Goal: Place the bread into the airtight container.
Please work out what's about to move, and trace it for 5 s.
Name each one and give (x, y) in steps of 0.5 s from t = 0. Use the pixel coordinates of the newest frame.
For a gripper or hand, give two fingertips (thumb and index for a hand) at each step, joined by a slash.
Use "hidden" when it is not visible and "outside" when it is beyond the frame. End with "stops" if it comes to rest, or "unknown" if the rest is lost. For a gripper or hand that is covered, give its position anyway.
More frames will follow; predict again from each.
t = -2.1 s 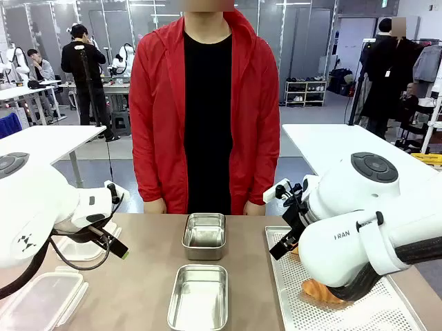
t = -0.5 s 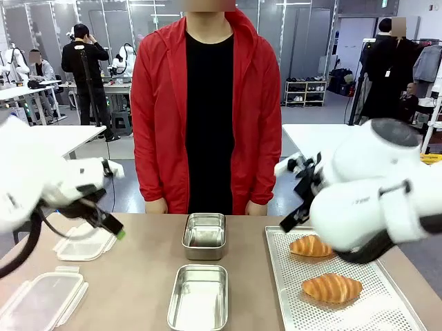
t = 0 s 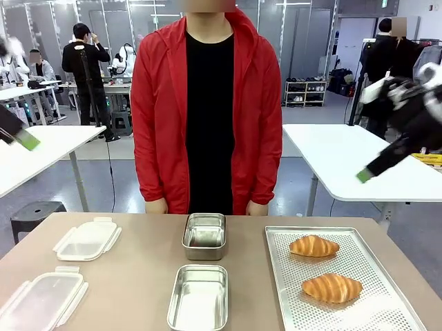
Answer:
large golden croissant: (332, 288) (332, 288) (332, 288) (332, 288) (332, 288) (332, 288) (332, 288) (332, 288) (332, 288) (334, 286) (337, 257)
robot's left gripper: (49, 158)/(30, 150) outside stops
robot's right gripper: (376, 164)/(354, 179) outside/(430, 169) outside/(429, 171) (381, 163)/(389, 196) (331, 228)/(345, 261) (325, 245)/(336, 275) (328, 261)/(339, 290) (328, 272)/(339, 301) (328, 282)/(336, 306) (330, 282)/(336, 301) (336, 257)/(342, 277)

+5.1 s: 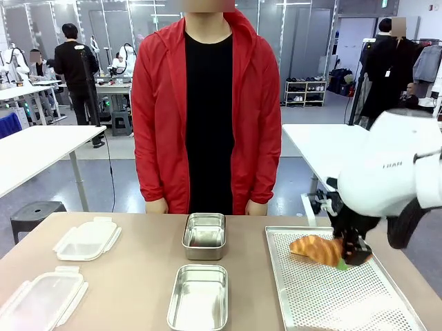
large golden croissant: (338, 252) (280, 252) (222, 252) (206, 258) (206, 257) (207, 270) (207, 285) (198, 298) (193, 307) stops
robot's right gripper: (334, 250)/(341, 269) (276, 227)/(277, 246) (221, 238)/(215, 257) (208, 254)/(200, 273) (208, 254)/(199, 273) (225, 266)/(205, 276) (213, 283)/(190, 287) (211, 293)/(177, 297) (213, 287)/(178, 292) stops

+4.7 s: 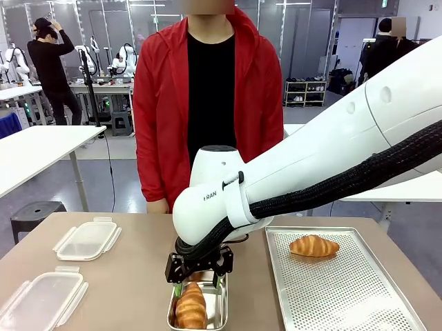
translucent clip-on lid: (41, 302) (41, 302) (41, 302) (41, 302) (41, 302) (41, 302) (51, 297) (103, 280) (163, 290) (198, 295) (198, 296)
human hand on the left: (168, 217)/(162, 224) (168, 216)/(163, 224) (169, 216)/(164, 223) (171, 213)/(166, 221) (177, 212)/(171, 218) (145, 224)/(134, 226) (93, 279)/(72, 284) (100, 244)/(79, 258) (146, 266)/(129, 277) (174, 280)/(161, 291) (175, 282)/(164, 298)
human hand on the right: (248, 217)/(253, 224) (248, 217)/(253, 224) (249, 217)/(254, 224) (251, 217)/(256, 223) (257, 214)/(262, 222) (244, 208)/(239, 217) (241, 242)/(235, 254) (235, 254)/(234, 270) (227, 275)/(239, 294) (223, 286)/(239, 306) (223, 282)/(234, 302)
robot's right gripper: (214, 288)/(179, 293) (214, 288)/(179, 293) (215, 281)/(179, 287) (247, 236)/(209, 240) (328, 217)/(299, 226) (350, 216)/(331, 228) (382, 201)/(364, 202) outside outside stops

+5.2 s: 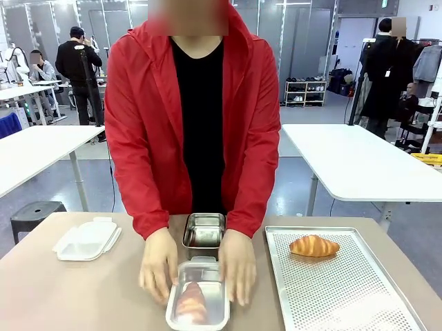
human hand on the left: (175, 283)/(166, 301) (194, 308)/(192, 330) (197, 303)/(192, 329) (189, 260)/(185, 276) (182, 217)/(178, 223) (181, 207)/(178, 210) (183, 208)/(179, 214) (163, 210)/(158, 216) (168, 210)/(164, 217) stops
human hand on the right: (222, 281)/(231, 301) (202, 255)/(200, 276) (205, 244)/(211, 261) (240, 232)/(246, 244) (275, 219)/(280, 227) (259, 214)/(263, 221) (262, 214)/(266, 221) (245, 214)/(249, 221) stops
robot's right gripper: outside outside outside/(436, 194) (390, 189)/(392, 209) (330, 208)/(343, 232) (329, 210)/(342, 234) (319, 221)/(330, 243) (316, 230)/(323, 250) (314, 233)/(321, 252) (313, 237)/(320, 256) (312, 236)/(319, 255)

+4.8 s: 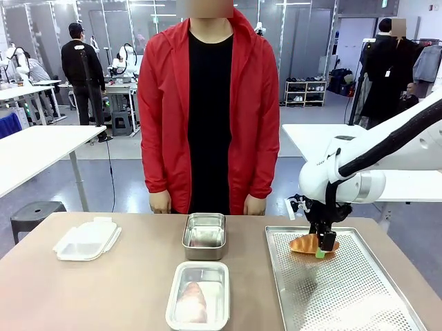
small golden croissant: (314, 244) (315, 246) (315, 246) (315, 246) (315, 241) (310, 221) (271, 203) (226, 208) (220, 212) (215, 218) (213, 223)
robot's right gripper: (312, 237)/(319, 256) (313, 234)/(320, 253) (312, 236)/(318, 255) (313, 244)/(318, 257) (314, 243)/(316, 249) (314, 220)/(315, 226) (269, 201)/(269, 207) (226, 211)/(224, 216) (219, 214)/(218, 220) (219, 219)/(216, 224) (217, 225)/(210, 228)

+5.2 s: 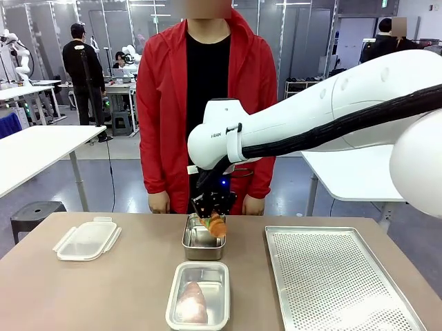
small golden croissant: (214, 223) (211, 223) (208, 227) (206, 232) (204, 236) stops
translucent clip-on lid: (87, 240) (87, 240) (87, 240) (87, 240) (87, 240) (87, 240) (87, 240) (87, 240) (87, 240) (94, 236) (106, 230)
human hand on the left: (169, 210)/(166, 216) (169, 210)/(166, 216) (169, 210)/(166, 216) (169, 210)/(166, 216) (169, 210)/(166, 216) (169, 210)/(166, 216) (167, 209)/(163, 215) (156, 208)/(150, 213) (146, 207)/(137, 211) (129, 215)/(117, 218) (130, 210)/(119, 213)
human hand on the right: (243, 212)/(247, 219) (244, 212)/(248, 219) (244, 212)/(248, 219) (244, 212)/(248, 219) (244, 212)/(248, 219) (244, 212)/(248, 219) (243, 212)/(247, 219) (241, 213)/(245, 219) (239, 213)/(243, 219) (228, 205)/(230, 211) (222, 194)/(219, 202)
robot's right gripper: (217, 225)/(209, 227) (213, 223)/(205, 224) (218, 224)/(195, 227) (219, 225)/(195, 228) (218, 225)/(194, 228) (218, 225)/(194, 228) (218, 225)/(194, 228) (219, 219)/(195, 223) (248, 174)/(223, 178) (342, 147)/(318, 152) (437, 118)/(408, 129)

